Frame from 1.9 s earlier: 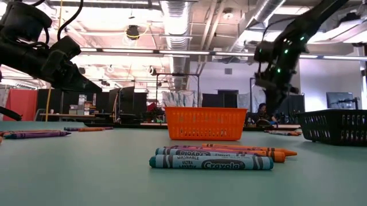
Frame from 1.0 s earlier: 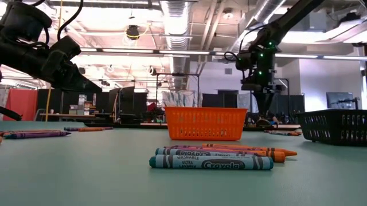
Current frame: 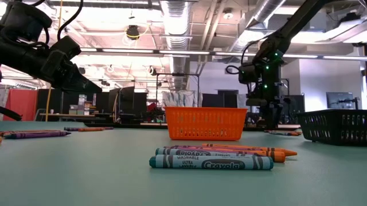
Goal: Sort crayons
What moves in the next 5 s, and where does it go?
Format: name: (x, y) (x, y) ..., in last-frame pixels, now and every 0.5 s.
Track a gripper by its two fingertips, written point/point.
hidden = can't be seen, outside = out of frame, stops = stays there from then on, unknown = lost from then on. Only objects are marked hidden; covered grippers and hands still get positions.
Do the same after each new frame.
orange crayon: (282, 132) (282, 132) (282, 132) (282, 132) (277, 129) (257, 111) (227, 90) (202, 80) (198, 100) (202, 106) hidden
robot's right gripper: (270, 129)/(273, 129) (267, 135)/(270, 135) (269, 137)/(272, 136) (272, 137)/(272, 137) (264, 130)/(265, 130) (248, 113)/(248, 113) (212, 87)/(212, 87) (180, 64)/(180, 64) (177, 99)/(177, 99) (181, 101)/(181, 101) (187, 104)/(187, 103)

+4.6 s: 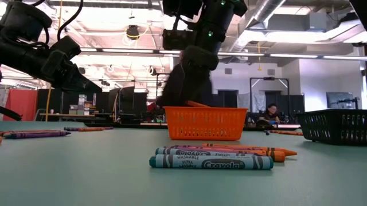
purple crayon: (102, 128) (102, 128) (102, 128) (102, 128) (102, 128) (102, 128) (102, 128) (102, 128) (102, 128) (111, 125) (130, 114)
robot's left gripper: (101, 91)/(101, 90) (101, 91)/(101, 90) (101, 91)/(101, 90) (101, 90)/(101, 90) (104, 85)/(104, 85) (111, 111)/(112, 111) (110, 122)/(115, 123) (105, 124)/(109, 125) (105, 129)/(108, 129) (112, 127)/(112, 127) (141, 114)/(141, 114)
robot's right gripper: (181, 101)/(181, 101) (194, 103)/(194, 101) (197, 51)/(196, 52) (218, 37)/(216, 40) (221, 56)/(220, 57) (216, 48)/(215, 49) (217, 57)/(216, 57) stops

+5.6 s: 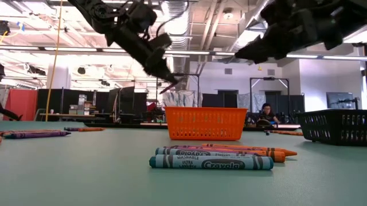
purple crayon: (169, 87) (200, 83) (231, 79) (264, 77) (302, 81) (323, 81) hidden hidden hidden hidden hidden
robot's left gripper: (178, 82)/(178, 82) (196, 71)/(197, 71) (237, 76)/(237, 76) (267, 64)/(268, 64) (317, 67)/(317, 67) (333, 72)/(335, 71) (314, 70)/(319, 68) (202, 70)/(202, 70) (136, 92)/(135, 92) (95, 115)/(97, 117) (83, 125)/(86, 127)
robot's right gripper: (238, 52)/(234, 55) (242, 62)/(239, 62) (243, 66)/(244, 65) (269, 70)/(273, 70) (274, 75)/(279, 76) (275, 75)/(279, 76) (275, 75)/(279, 76) (274, 75)/(279, 76) (268, 73)/(272, 74) stops

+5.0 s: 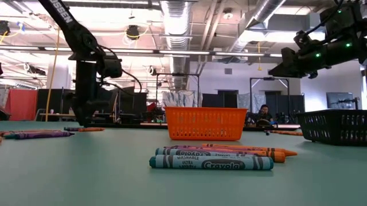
teal crayon: (76, 129) (76, 129) (106, 116) (156, 94) (185, 97) hidden hidden hidden hidden hidden hidden
robot's left gripper: (83, 125)/(86, 127) (84, 130)/(85, 131) (97, 123)/(98, 123) (163, 91)/(163, 90) (193, 97)/(193, 97) (195, 109)/(195, 109) (193, 110)/(195, 110) (179, 103)/(181, 103) (119, 101)/(118, 99) (88, 110)/(88, 109) (69, 123)/(71, 123)
robot's right gripper: (268, 73)/(272, 74) (268, 73)/(272, 74) (268, 73)/(272, 74) (268, 73)/(272, 74) (268, 73)/(272, 74) (268, 73)/(272, 74) (268, 73)/(272, 74) (268, 73)/(272, 74) (260, 55)/(260, 57) (253, 33)/(252, 37) (246, 37)/(244, 40)

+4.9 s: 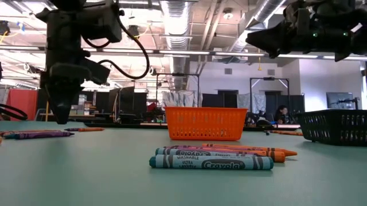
purple crayon: (45, 135) (45, 135) (45, 135) (59, 130) (73, 125) (99, 112) (175, 68) (239, 75) (302, 82) (329, 87) (331, 94)
robot's left gripper: (63, 123)/(65, 123) (71, 123)/(73, 122) (71, 122)/(74, 122) (66, 138)/(68, 137) (68, 138)/(68, 139) (118, 111)/(118, 111) (190, 57)/(190, 56) (262, 62)/(262, 61) (314, 66)/(315, 65) (341, 70)/(342, 69) (340, 74)/(343, 73)
robot's right gripper: (246, 36)/(245, 39) (245, 38)/(244, 40) (245, 38)/(244, 40) (245, 38)/(244, 40) (245, 37)/(244, 40) (245, 37)/(244, 40) (246, 36)/(244, 39) (250, 57)/(253, 58) (282, 72)/(287, 72) stops

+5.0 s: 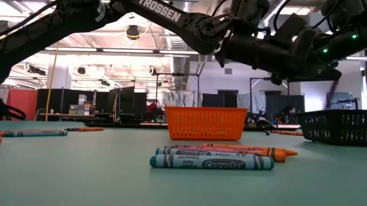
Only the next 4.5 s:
orange crayon: (92, 130) (92, 130) (92, 130) (92, 130) (92, 130) (92, 130) (97, 129) (127, 116) (177, 84) (202, 95)
robot's left gripper: (340, 74)/(343, 73) (289, 70)/(293, 68) (185, 61)/(185, 59) (121, 89)/(123, 89) (98, 118)/(102, 119) (97, 130)/(101, 131) (100, 133)/(100, 133) (135, 118)/(136, 118) (187, 70)/(187, 69) (217, 89)/(218, 88)
robot's right gripper: (282, 73)/(287, 72) (282, 72)/(287, 72) (281, 72)/(286, 72) (276, 72)/(280, 72) (273, 70)/(277, 70) stops

